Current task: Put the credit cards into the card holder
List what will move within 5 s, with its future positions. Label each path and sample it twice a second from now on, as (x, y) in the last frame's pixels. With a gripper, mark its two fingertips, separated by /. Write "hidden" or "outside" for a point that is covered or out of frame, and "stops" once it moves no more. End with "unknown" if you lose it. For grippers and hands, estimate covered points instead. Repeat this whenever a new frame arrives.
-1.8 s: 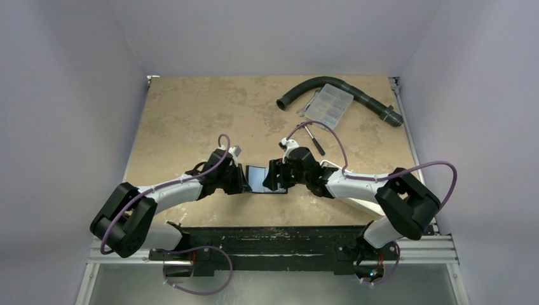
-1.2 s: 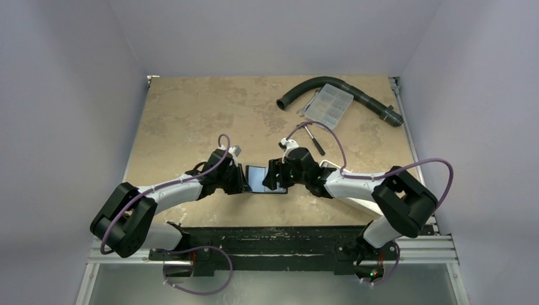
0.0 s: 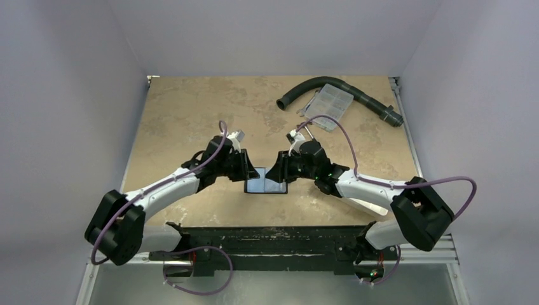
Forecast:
black card holder with clear sleeves: (266, 180) (266, 180) (266, 180) (264, 179) (256, 179) (251, 179) stops
robot's left gripper: (256, 175)/(259, 175) (265, 179)/(267, 179) (265, 181)/(267, 181) (257, 179)/(260, 178) (246, 176)/(248, 175) (224, 172)/(230, 170) (228, 177)/(234, 175) (246, 183)/(251, 182) (242, 181)/(251, 180) (242, 183)/(248, 183) (243, 183)/(247, 183)
robot's right gripper: (266, 175)/(272, 174) (273, 181)/(280, 180) (271, 184)/(278, 183) (267, 182)/(276, 180) (259, 179)/(269, 175) (244, 187)/(254, 179) (249, 176)/(261, 170) (262, 179)/(266, 179) (258, 182)/(263, 182) (258, 182)/(263, 182) (255, 177)/(259, 177)

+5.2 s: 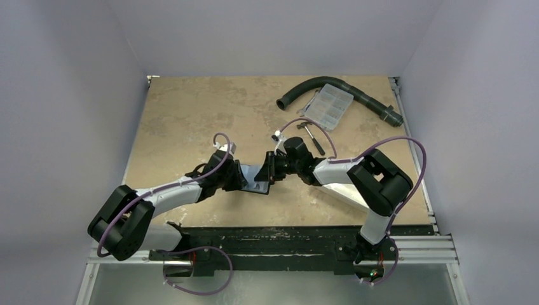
robot's left gripper: (243, 184)/(247, 183) (238, 182)/(250, 181) (235, 172)/(250, 167) (236, 172)/(250, 167) (235, 177)/(247, 173) (228, 182)/(241, 178) (216, 182)/(231, 177) (230, 182)/(243, 178) (229, 173)/(244, 170) (242, 121)/(261, 122) (241, 142)/(259, 144)
robot's right gripper: (255, 178)/(257, 178) (254, 180)/(254, 180) (253, 180)/(253, 180) (253, 180)/(253, 180) (253, 181)/(253, 181) (252, 180)/(254, 180) (260, 174)/(266, 172) (249, 183)/(251, 182) (269, 174)/(278, 172) (305, 165)/(327, 169) (311, 166)/(330, 176)

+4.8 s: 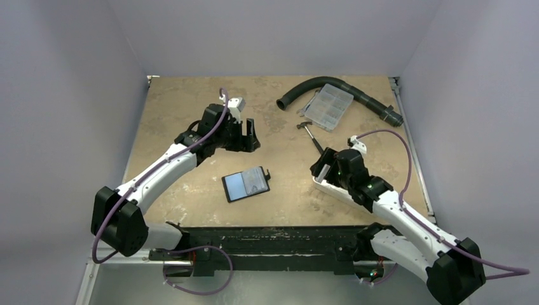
grey credit card with black stripe: (325, 174) (325, 174) (325, 174) (325, 174) (323, 174) (322, 172) (320, 171) (317, 170) (314, 166) (300, 165) (286, 164)
white rectangular tray: (351, 188) (351, 188) (351, 188) (350, 188) (349, 187) (347, 187) (345, 186) (342, 184) (339, 181) stops
robot's left gripper: (241, 142)/(259, 144) (242, 142)/(259, 144) (242, 142)/(260, 144) (243, 142)/(260, 145) (244, 142)/(261, 145) (244, 142)/(261, 145) (244, 144)/(261, 146) (244, 145)/(261, 147) (245, 145)/(261, 147) (249, 149)/(269, 151) (265, 158)/(271, 159)
robot's right gripper: (312, 167)/(332, 176) (308, 164)/(326, 174) (309, 163)/(324, 172) (309, 163)/(325, 174) (310, 164)/(322, 172) (308, 163)/(323, 174) (307, 166)/(319, 174) (312, 164)/(316, 168) (316, 167)/(317, 168) (320, 161)/(320, 161) (286, 168)/(286, 168)

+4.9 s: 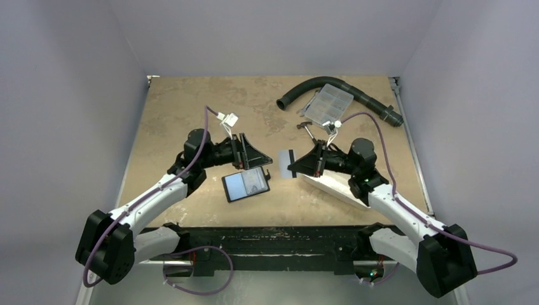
black card holder with clear sleeves: (246, 184) (246, 184) (246, 184) (246, 184) (246, 184) (246, 184) (246, 184) (246, 184) (250, 184) (253, 184) (258, 184)
grey credit card with black stripe: (287, 163) (280, 167) (274, 164) (237, 172) (233, 184) (239, 188) (241, 188) (237, 188) (241, 188) (244, 187) (249, 187)
robot's left gripper: (263, 158)/(271, 160) (272, 162)/(273, 163) (271, 166)/(272, 166) (227, 166)/(227, 166) (233, 188)/(234, 188) (240, 189)/(240, 189) (241, 189)/(241, 189) (237, 187)/(238, 187) (237, 188)/(237, 188) (239, 186)/(239, 186) (251, 185)/(251, 185)
robot's right gripper: (288, 166)/(289, 166) (281, 171)/(281, 170) (276, 168)/(277, 168) (262, 174)/(264, 173) (253, 182)/(253, 182) (258, 179)/(258, 179) (259, 177)/(259, 177) (259, 177)/(259, 177) (259, 177)/(260, 177) (258, 171)/(260, 170) (264, 183)/(266, 182)

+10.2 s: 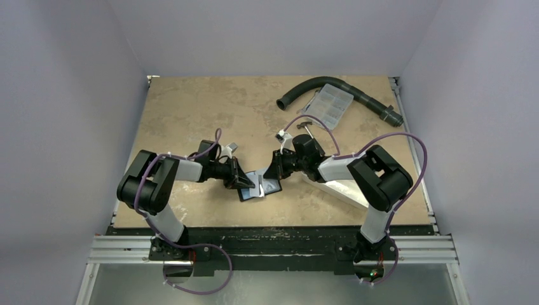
grey credit card with black stripe: (255, 185) (255, 182) (256, 182) (258, 181) (260, 179) (261, 178) (262, 178) (264, 178) stops
robot's left gripper: (254, 185)/(254, 185) (252, 181)/(252, 181) (253, 182)/(253, 182) (254, 182)/(254, 181) (258, 179)/(258, 179) (252, 178)/(257, 176) (248, 175)/(254, 172) (258, 171)/(259, 171) (255, 176)/(260, 175) (259, 180)/(261, 179) (259, 180)/(262, 179)
robot's right gripper: (264, 176)/(265, 176) (263, 176)/(265, 176) (263, 176)/(265, 176) (269, 179)/(272, 178) stops

